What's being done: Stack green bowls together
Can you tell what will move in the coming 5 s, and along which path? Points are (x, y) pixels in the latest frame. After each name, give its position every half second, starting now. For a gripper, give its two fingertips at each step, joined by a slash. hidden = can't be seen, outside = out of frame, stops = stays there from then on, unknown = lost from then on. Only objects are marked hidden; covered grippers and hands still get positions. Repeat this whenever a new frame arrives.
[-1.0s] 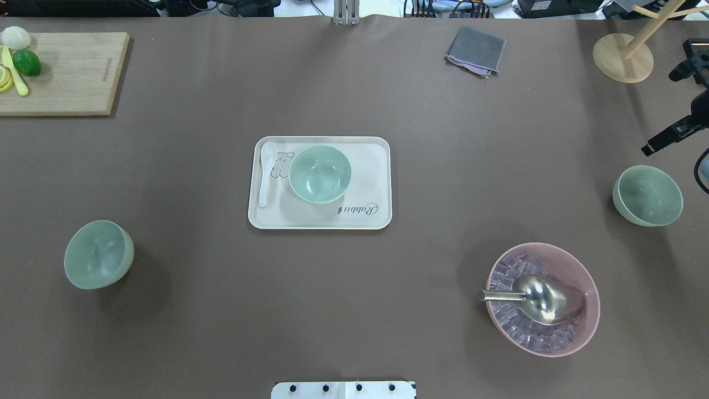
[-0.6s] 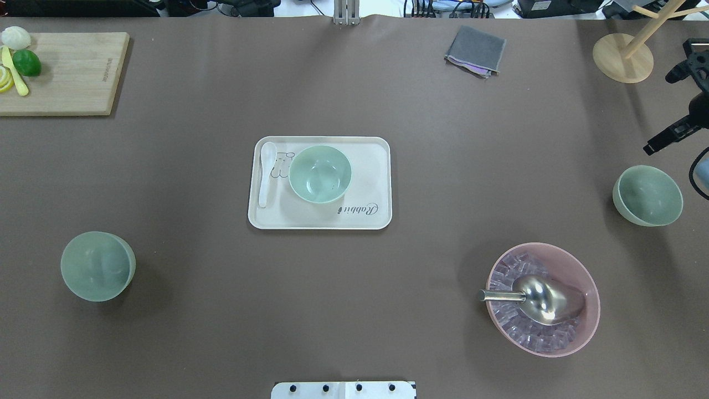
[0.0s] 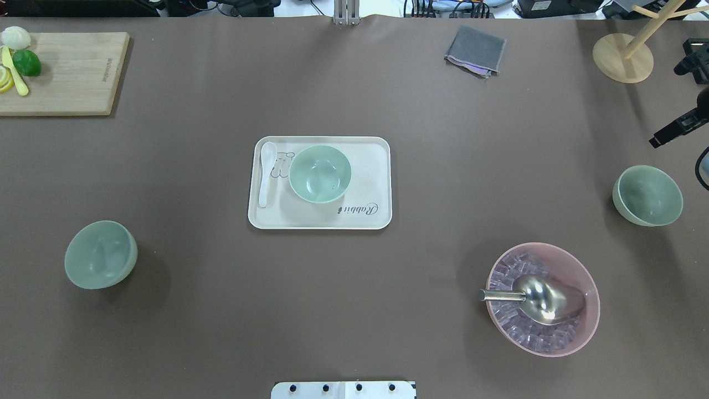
green bowl: (648, 196) (648, 196) (648, 196) (648, 196) (640, 193) (558, 163) (470, 136) (391, 137) (344, 152) (323, 151) (311, 148)
green bowl: (101, 255) (102, 255) (102, 255) (102, 255) (102, 255) (102, 255) (102, 255) (102, 255) (105, 255) (114, 254) (117, 256)
robot's left gripper: outside outside outside outside outside outside/(38, 147) (52, 206)/(95, 201) (49, 242)/(88, 242) (67, 252)/(93, 252) (86, 252)/(88, 252) (89, 254)/(90, 254)
robot's right gripper: (653, 144)/(686, 127) (656, 143)/(688, 127) (669, 177)/(699, 165) (660, 187)/(688, 176) (658, 186)/(666, 183) (615, 157)/(617, 157) (496, 141)/(497, 141) (420, 144)/(422, 144) (376, 159)/(377, 159) (352, 158)/(354, 159) (340, 159)/(342, 159)

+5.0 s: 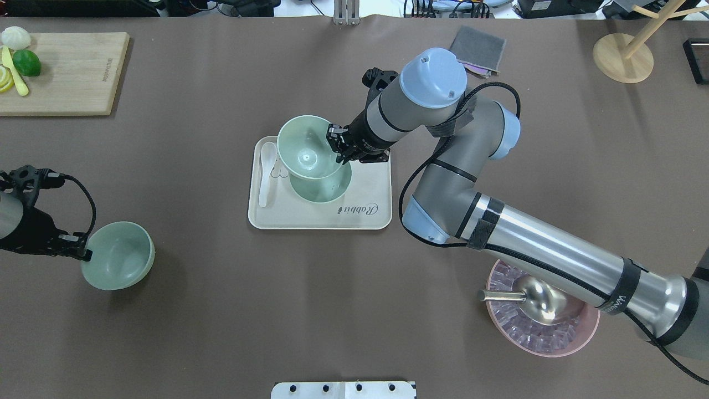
green bowl: (310, 147) (319, 165) stops
green bowl: (117, 256) (139, 246) (198, 189) (252, 141) (297, 136) (316, 160) (320, 168) stops
robot's left gripper: (89, 254)/(90, 254) (106, 247)/(107, 247) (169, 197)/(171, 196) (218, 141)/(219, 140) (267, 142)/(268, 142) (284, 162)/(289, 160) (267, 151)/(300, 141) (170, 114)/(209, 104) (9, 110)/(48, 118) outside outside
robot's right gripper: (340, 159)/(341, 160) (336, 166)/(349, 172) (348, 139)/(385, 156) (428, 111)/(465, 129) (506, 107)/(541, 120) (540, 112)/(574, 123) (545, 113)/(579, 123) (595, 109)/(631, 112) (681, 116)/outside outside outside

